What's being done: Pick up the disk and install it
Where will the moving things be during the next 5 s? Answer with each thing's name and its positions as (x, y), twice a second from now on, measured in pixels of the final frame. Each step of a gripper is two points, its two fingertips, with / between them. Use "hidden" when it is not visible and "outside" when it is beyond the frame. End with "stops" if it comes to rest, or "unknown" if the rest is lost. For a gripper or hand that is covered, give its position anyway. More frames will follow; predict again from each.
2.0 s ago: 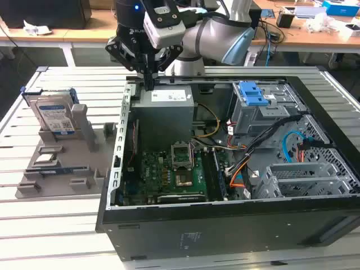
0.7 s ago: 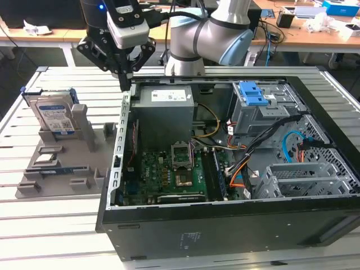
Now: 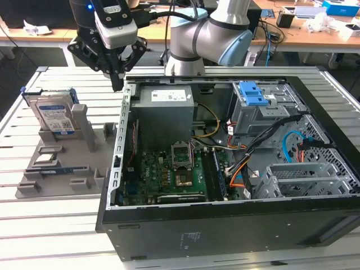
black two-finger gripper: (116, 91)/(120, 91) (108, 91)/(112, 91) (100, 91)/(104, 91) (92, 92)/(96, 91) (83, 91)/(87, 91) (76, 91)/(81, 91) (68, 91)/(73, 91) (59, 91)/(64, 91) (50, 91)/(55, 91) (41, 91)/(45, 90) (31, 90)/(36, 89)

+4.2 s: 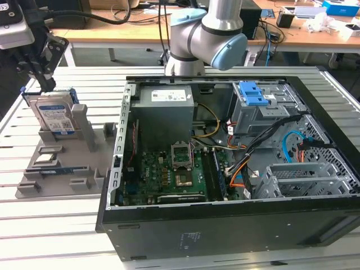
black two-finger gripper: (47, 91)/(51, 91) (37, 90)/(42, 90) (27, 90)/(32, 89) (18, 89)/(22, 88) (9, 88)/(13, 86) (5, 86)/(10, 85) stops

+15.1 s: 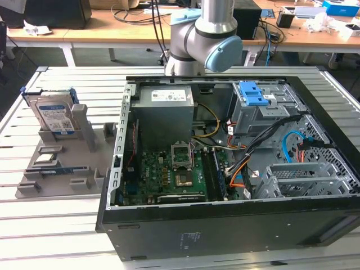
black two-finger gripper: (2, 84)/(5, 82) (2, 84)/(5, 81) (2, 84)/(5, 80) (2, 85)/(6, 80) (1, 85)/(6, 77) (1, 86)/(8, 73) (2, 84)/(11, 70) (4, 82)/(14, 68) (6, 80)/(16, 66) (12, 77)/(22, 64) (17, 75)/(28, 62)

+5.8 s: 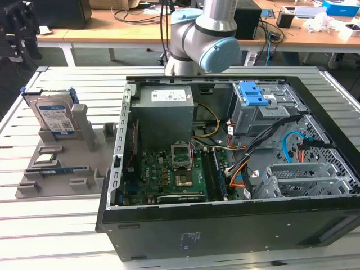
black two-finger gripper: (27, 70)/(38, 58) (30, 69)/(41, 57) (35, 70)/(45, 58) (39, 73)/(49, 61) (40, 76)/(49, 64) (40, 79)/(48, 67) (38, 85)/(46, 73) (37, 90)/(45, 78) (38, 95)/(46, 82) (39, 99)/(46, 87) (39, 102)/(47, 89)

